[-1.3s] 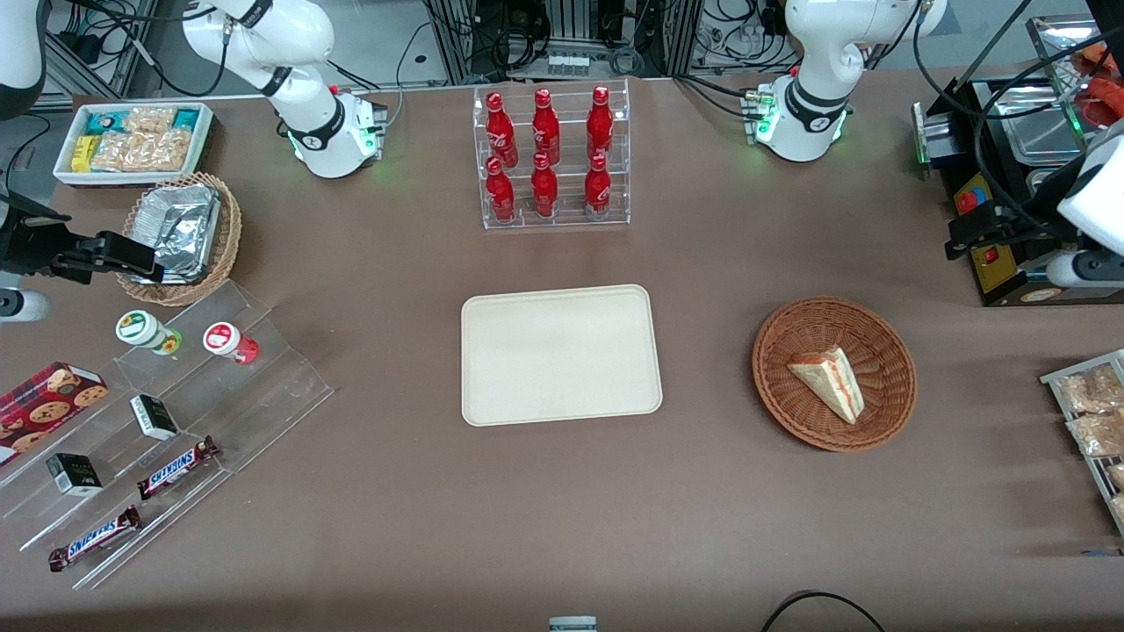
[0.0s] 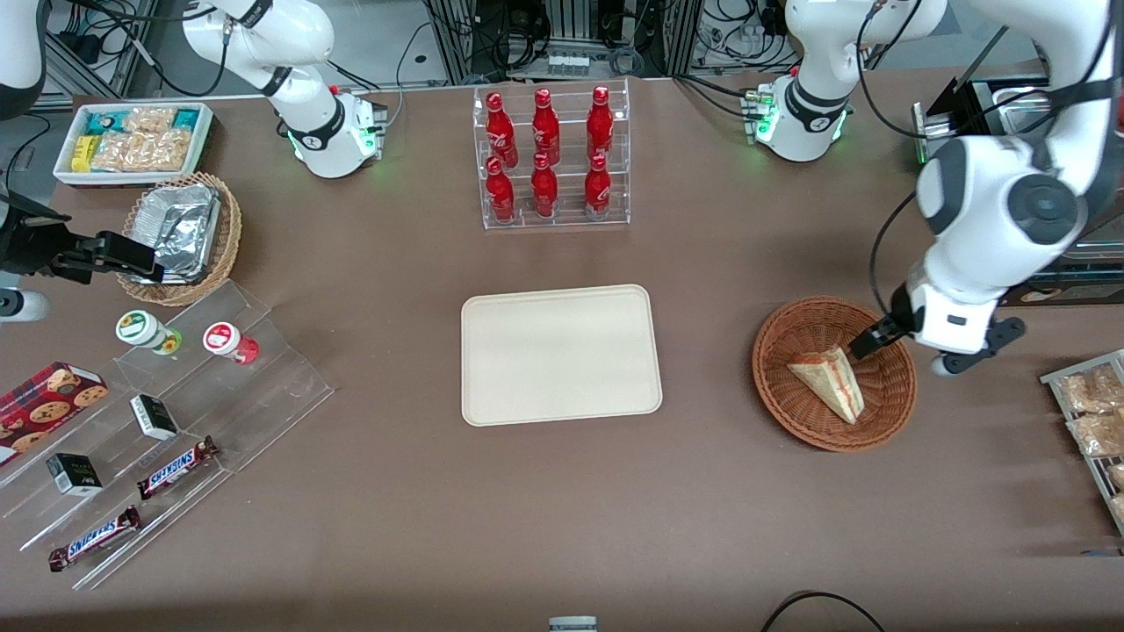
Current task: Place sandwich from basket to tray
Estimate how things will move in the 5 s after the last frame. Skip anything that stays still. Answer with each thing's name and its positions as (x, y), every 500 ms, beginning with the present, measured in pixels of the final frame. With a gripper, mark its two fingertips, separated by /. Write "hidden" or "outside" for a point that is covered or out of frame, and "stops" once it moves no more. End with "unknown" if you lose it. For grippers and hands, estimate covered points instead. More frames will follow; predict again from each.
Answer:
triangular sandwich: (831, 381) (831, 381) (831, 381) (832, 383) (838, 391) (742, 377) (647, 363) (584, 355) (559, 352) stops
gripper: (858, 353)/(903, 327) (820, 369)/(856, 341) (812, 369)/(847, 341) (813, 375)/(844, 351) (830, 380)/(841, 370) (786, 352)/(794, 347) (642, 322)/(651, 320) (564, 328)/(572, 327) (557, 332)/(565, 332) (550, 332)/(567, 331) (541, 338)/(591, 334)

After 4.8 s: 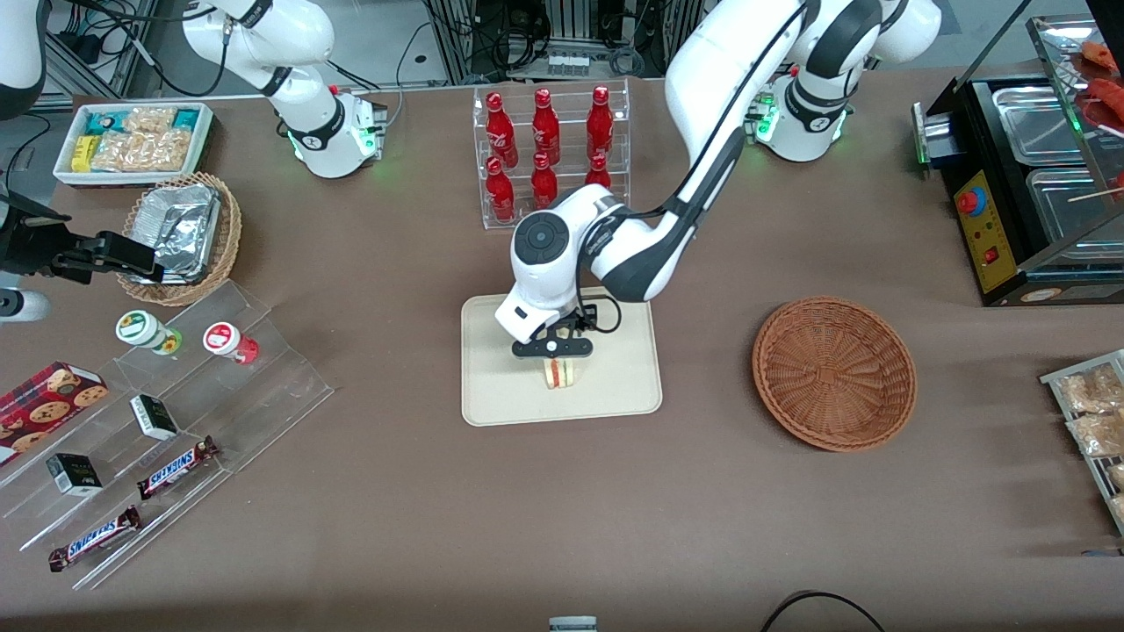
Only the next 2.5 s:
gripper: (538, 335)/(577, 333) (596, 341)/(653, 328) (766, 322)/(829, 300) (887, 275)/(957, 261) (950, 243)/(1021, 236) (933, 254)/(1005, 250)

